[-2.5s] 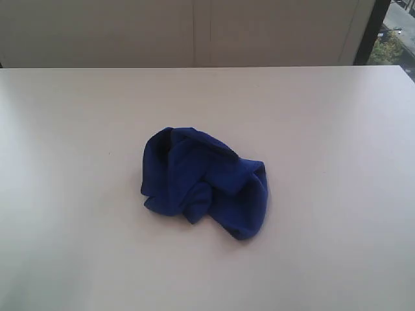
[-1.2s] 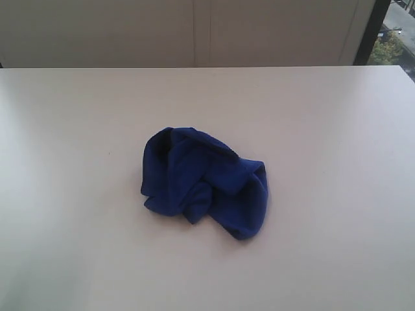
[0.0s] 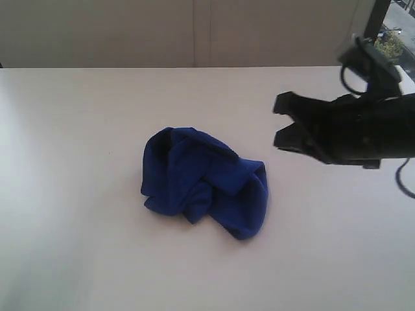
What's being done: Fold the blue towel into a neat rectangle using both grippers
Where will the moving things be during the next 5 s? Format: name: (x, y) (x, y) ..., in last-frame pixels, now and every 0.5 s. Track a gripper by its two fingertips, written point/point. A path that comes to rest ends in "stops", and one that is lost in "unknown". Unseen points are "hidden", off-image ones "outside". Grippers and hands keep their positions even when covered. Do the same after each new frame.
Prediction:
robot's left gripper: outside outside outside outside outside outside outside outside outside outside (93, 173)/(94, 172)
robot's right gripper: (276, 142)/(276, 142) (238, 178)/(243, 181) (222, 166)/(239, 178) (229, 153)/(244, 163) (245, 143)/(245, 143) (229, 112)/(229, 112) (269, 133)/(269, 133) (270, 130)/(271, 130) (270, 137)/(270, 137) (270, 137)/(270, 137) (269, 145)/(269, 145)

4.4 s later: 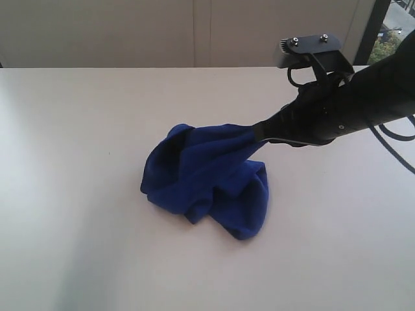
robot's left gripper: outside (80, 175)/(82, 174) (130, 196)/(146, 184) (135, 194)/(152, 179) (145, 192)/(159, 175) (152, 203)/(161, 192) (144, 207)/(160, 196) (141, 206)/(155, 198) (147, 204)/(159, 196) (153, 199)/(155, 199) (108, 128)/(110, 128)
robot's right gripper: (270, 137)/(270, 137) (269, 142)/(269, 142) (270, 133)/(270, 133) (271, 129)/(271, 129) (272, 129)/(272, 129) (272, 128)/(273, 128) (273, 127)/(273, 127) (273, 124)/(273, 124) (273, 123)/(273, 123) (273, 123)/(273, 123) (295, 107)/(295, 107)

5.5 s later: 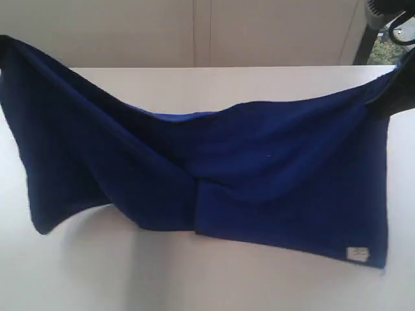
blue towel: (204, 165) (211, 165) (207, 249) (208, 236) (209, 224) (207, 202) (207, 194) stops
robot's left gripper: outside outside outside (16, 150)/(19, 150) (50, 151)/(53, 151) (63, 132)/(66, 132) (58, 132)/(60, 132) (56, 131)/(58, 130) (45, 132)/(69, 131) (33, 114)/(46, 114) (70, 139)/(72, 139)
robot's right gripper: (404, 75)/(405, 75) outside outside (376, 119)/(377, 119) (355, 128)/(356, 128) (359, 122)/(359, 122) (355, 123)/(355, 123) (352, 117)/(352, 117) (347, 121)/(368, 116) (365, 113)/(366, 113) (350, 131)/(350, 131)

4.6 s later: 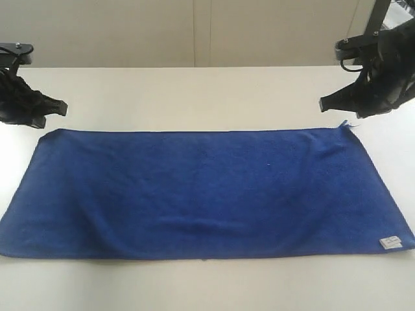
robot's left gripper: (41, 123)/(43, 122) (70, 140)/(72, 140) (63, 130)/(65, 131) (58, 131)/(60, 132) (57, 131)/(59, 132) (32, 105)/(34, 106) (15, 181)/(18, 181) (22, 203)/(25, 203) (17, 213)/(20, 214) (14, 213)/(16, 213) (34, 163)/(36, 163)
robot's right gripper: (360, 114)/(361, 114) (347, 132)/(347, 132) (346, 135)/(346, 135) (346, 134)/(347, 134) (350, 133)/(350, 133) (374, 100)/(374, 100) (379, 174)/(379, 174) (369, 187)/(370, 187) (371, 192)/(371, 192) (374, 189)/(374, 189) (389, 151)/(389, 151)

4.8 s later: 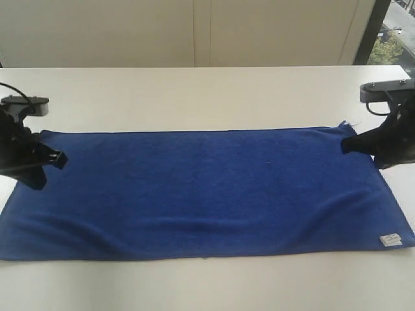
blue towel: (205, 193) (205, 193) (205, 193) (205, 193) (205, 193) (205, 193) (212, 193) (248, 190) (275, 189) (266, 187) (243, 181)
robot's left gripper: (38, 185)/(40, 185) outside outside stops
robot's right gripper: (379, 166)/(379, 166) (395, 142)/(396, 142) (392, 159)/(392, 159) (379, 165)/(387, 165) (362, 181)/(386, 181) (365, 181)/(381, 181) (372, 181)/(373, 181) outside outside outside (355, 77)/(356, 77)

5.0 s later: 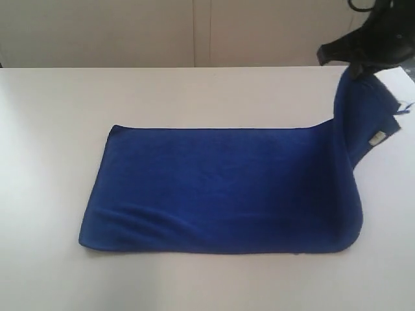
blue towel: (243, 181) (202, 175) (191, 183) (179, 191) (179, 191) (192, 187) (204, 182) (217, 178) (229, 188) (233, 191) (235, 194)
robot's right gripper: (355, 77)/(356, 77) (228, 31)/(229, 31) (110, 157)/(111, 157) (97, 178)/(111, 171) (135, 129)/(144, 126) (213, 121)/(213, 121) (234, 138)/(235, 138) (283, 144)/(283, 144) (306, 172)/(306, 172) (325, 185)/(325, 185) (270, 126)/(270, 126)

